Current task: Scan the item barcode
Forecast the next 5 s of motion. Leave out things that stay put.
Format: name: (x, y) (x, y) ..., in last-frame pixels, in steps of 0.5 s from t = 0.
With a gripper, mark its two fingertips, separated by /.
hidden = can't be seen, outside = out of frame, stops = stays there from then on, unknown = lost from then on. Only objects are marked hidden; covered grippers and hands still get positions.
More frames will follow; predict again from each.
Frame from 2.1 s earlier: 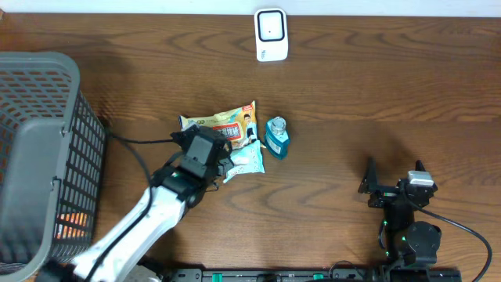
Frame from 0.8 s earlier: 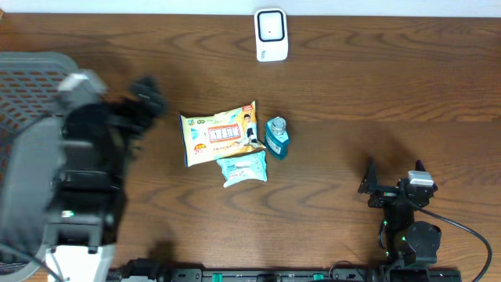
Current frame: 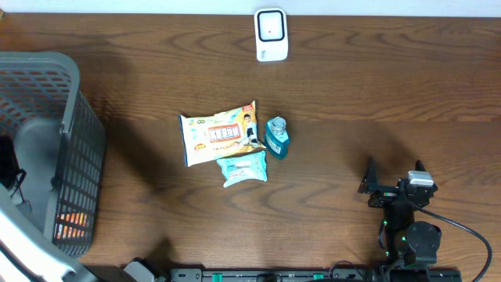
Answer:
small orange tissue pack: (71, 226) (71, 226) hidden (74, 222) (75, 219) (90, 194) (125, 131) (178, 87) (299, 119) (321, 130) (313, 149)
robot's left gripper: (17, 203)/(6, 158) (35, 238)/(30, 198) (52, 250)/(53, 212) (66, 246)/(69, 208) (69, 228)/(71, 212) (24, 199)/(25, 180) (17, 102)/(19, 81) (178, 76)/(192, 65) (310, 108)/(329, 108) (317, 117)/(335, 120) (306, 140)/(322, 143)

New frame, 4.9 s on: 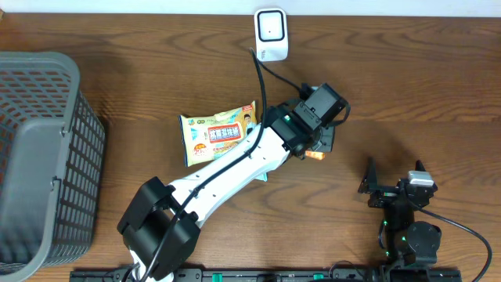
small orange tissue pack: (315, 144) (301, 167) (299, 168) stops
robot's left gripper: (309, 135)/(326, 137) (298, 158)/(314, 161) (295, 159)/(311, 162) (288, 165)/(306, 169) (285, 168)/(308, 172) (264, 135)/(300, 139) (141, 30)/(202, 16) (60, 26)/(125, 15) (62, 61)/(131, 65) (27, 133)/(108, 133) (33, 210)/(119, 218)

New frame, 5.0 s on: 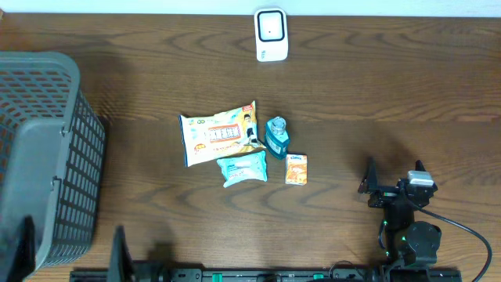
robot's left gripper: (33, 210)/(119, 218) (48, 225)/(132, 240) (48, 259)/(132, 280) (40, 258)/(126, 278) outside outside/(52, 233) (48, 177)/(113, 168) (88, 161)/(142, 155) (111, 164)/(158, 159) (118, 174)/(162, 171) (123, 187)/(166, 185)
robot's right gripper: (370, 158)/(413, 162) (370, 158)/(413, 162) (359, 158)/(392, 162) (339, 168)/(352, 167) (336, 176)/(344, 166) (333, 184)/(354, 177) (338, 158)/(368, 161) (317, 154)/(352, 155) (302, 154)/(341, 153) (301, 161)/(330, 162) (282, 174)/(312, 171)

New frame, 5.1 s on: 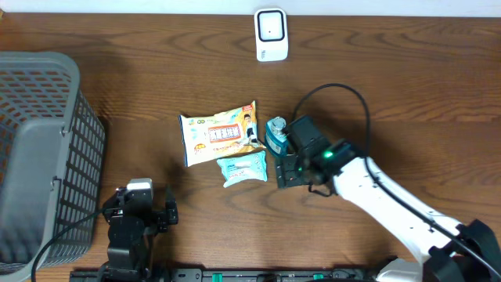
teal mouthwash bottle: (276, 138) (276, 130) (279, 127) stops
robot's left gripper: (124, 189)/(166, 187) (126, 202)/(167, 201) stops
robot's right gripper: (278, 174)/(308, 170) (277, 168)/(297, 163) (280, 176)/(299, 171) (282, 177)/(296, 173) (293, 180)/(293, 180) (313, 192)/(313, 192) (328, 191)/(328, 191) (319, 176)/(320, 181) (319, 163)/(325, 183) (319, 151)/(353, 161) (325, 167)/(348, 162)

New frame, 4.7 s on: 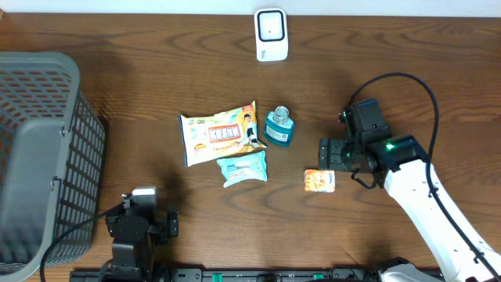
small orange tissue pack: (319, 181) (319, 181) (316, 180) (311, 181) (308, 184) (309, 193) (311, 206) (311, 206) (313, 229) (339, 207) (372, 172)
robot's right gripper: (320, 155)/(354, 156) (320, 174)/(351, 165) (316, 176)/(330, 171) (314, 174)/(314, 174) (317, 180)/(317, 180) (314, 191)/(314, 191) (315, 202)/(315, 202) (315, 199)/(315, 199) (320, 221)/(320, 221) (362, 202)/(362, 202) (387, 169)/(387, 169)

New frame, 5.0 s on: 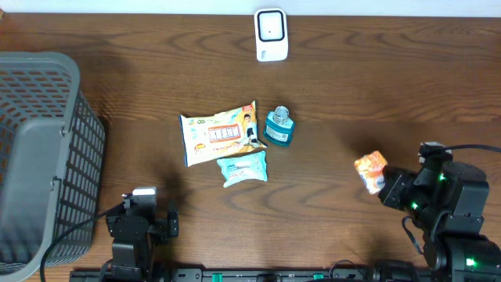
small orange tissue pack: (372, 172) (347, 143) (342, 96) (315, 42) hidden (295, 64) (296, 64) (296, 64) (295, 64) (294, 63) (291, 56)
robot's right gripper: (387, 169)/(387, 169) (356, 139)/(356, 139) (360, 88)/(360, 88) (321, 22)/(321, 22) (290, 11)/(290, 11) (286, 18)/(286, 18) (313, 27)/(338, 27) (298, 57)/(316, 57) (297, 64)/(308, 65) (302, 66)/(302, 66) (300, 43)/(300, 43)

